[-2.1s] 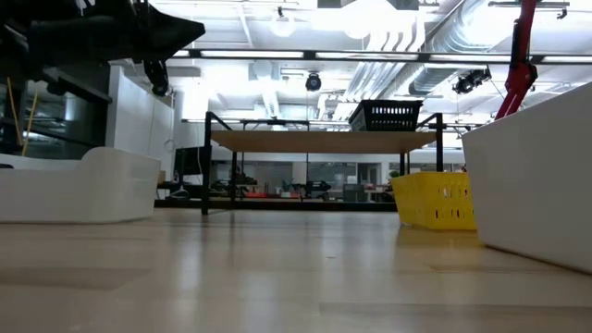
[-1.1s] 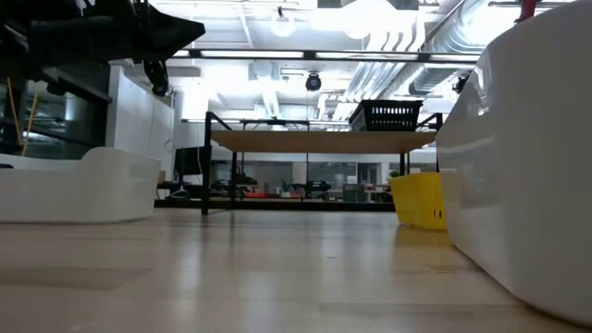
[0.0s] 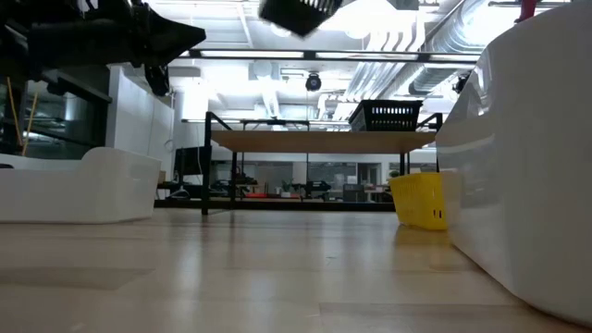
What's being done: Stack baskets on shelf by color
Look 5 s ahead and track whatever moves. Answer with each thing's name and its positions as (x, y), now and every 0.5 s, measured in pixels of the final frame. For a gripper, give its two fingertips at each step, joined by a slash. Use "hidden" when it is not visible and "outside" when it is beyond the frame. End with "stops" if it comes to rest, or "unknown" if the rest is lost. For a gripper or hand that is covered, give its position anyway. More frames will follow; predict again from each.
black plastic basket: (302, 3) (374, 24) (391, 59) (381, 82) (385, 89) (388, 93) (388, 103) (387, 113) stops
robot's right gripper: outside (411, 13)/(411, 13) (414, 51)/(414, 51) (401, 73)/(401, 73) (407, 83)/(407, 83) (407, 83)/(407, 83) (409, 84)/(406, 82) (443, 48)/(443, 54) (527, 124)/(529, 126) (499, 166)/(511, 167) (496, 182)/(509, 182)

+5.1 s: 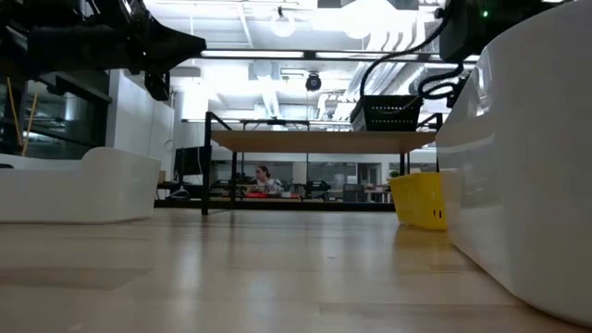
yellow plastic basket: (435, 200) (451, 200) (394, 105) (318, 41) (307, 69) (323, 95) (325, 101) (323, 106) (322, 110) stops
robot's right gripper: (498, 187)/(511, 186) (501, 194)/(504, 193) (424, 121)/(424, 121) (323, 1)/(323, 1) (302, 50)/(302, 50) (307, 72)/(307, 72) (307, 82)/(307, 82) (307, 101)/(307, 101) (309, 108)/(309, 108) (314, 109)/(315, 105) (329, 57)/(329, 57)

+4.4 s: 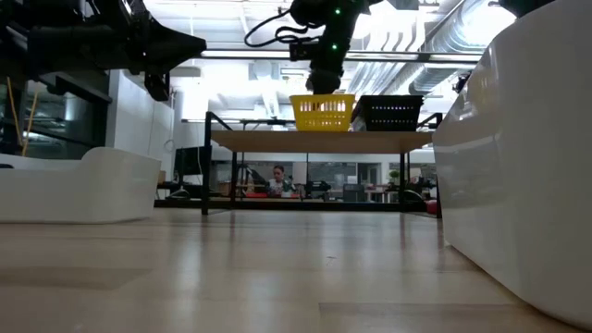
robot's right gripper: (313, 110)/(314, 106) (326, 69)/(326, 67) (338, 99)/(338, 99) (332, 112)/(332, 112) (327, 111)/(327, 111) (410, 51)/(410, 51) (568, 43)/(568, 43) outside outside outside outside

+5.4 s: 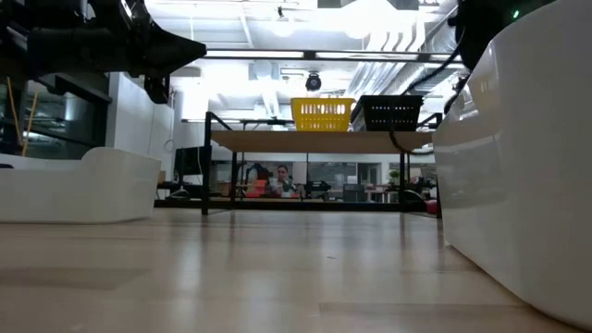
glossy white bin: (527, 165) (527, 165) (527, 165) (527, 165) (527, 165) (527, 165) (527, 165) (527, 165) (520, 166) (501, 170) (498, 170)
robot's right gripper: outside outside outside (569, 172)/outside (560, 175)/outside (578, 107)/(567, 108) outside outside outside outside outside

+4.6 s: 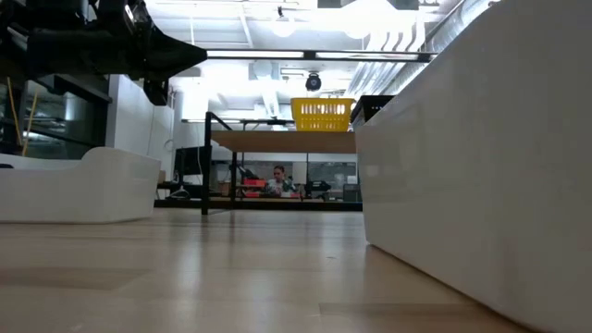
yellow plastic basket: hidden hidden (327, 71) (331, 76) (325, 107) stops
robot's left gripper: (208, 55)/(208, 55) (208, 55)/(208, 55) (208, 56)/(208, 56) (208, 63)/(208, 63) (208, 63)/(208, 63) (208, 64)/(208, 64) (207, 67)/(207, 67) (207, 68)/(207, 68) (207, 69)/(207, 69) (204, 65)/(204, 65) (199, 59)/(199, 59)
robot's right gripper: outside (324, 3)/(324, 3) (333, 46)/(333, 46) (333, 54)/(333, 53) (326, 52)/(328, 48) (313, 76)/(314, 76) (321, 85)/(321, 85) (324, 97)/(324, 97) (331, 89)/(331, 89) (337, 77)/(337, 77) (378, 79)/(378, 79)

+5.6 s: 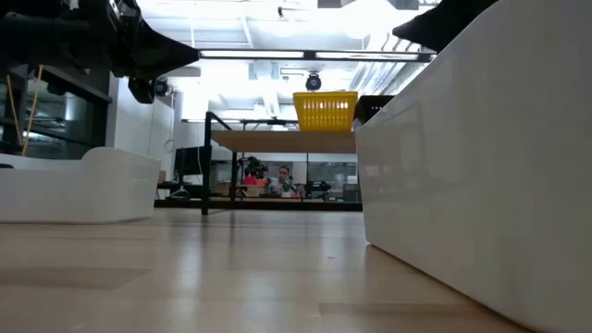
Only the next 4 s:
robot's left gripper: (200, 56)/(200, 56) (200, 56)/(200, 56) (216, 46)/(216, 44) (184, 86)/(196, 87) (168, 147)/(184, 151) (139, 140)/(154, 146) (118, 167)/(132, 172) (125, 170)/(139, 173) (125, 177)/(138, 181)
robot's right gripper: (392, 32)/(392, 32) (390, 13)/(390, 14) outside (391, 10)/(391, 10) (390, 21)/(390, 21) (389, 25)/(389, 25) stops

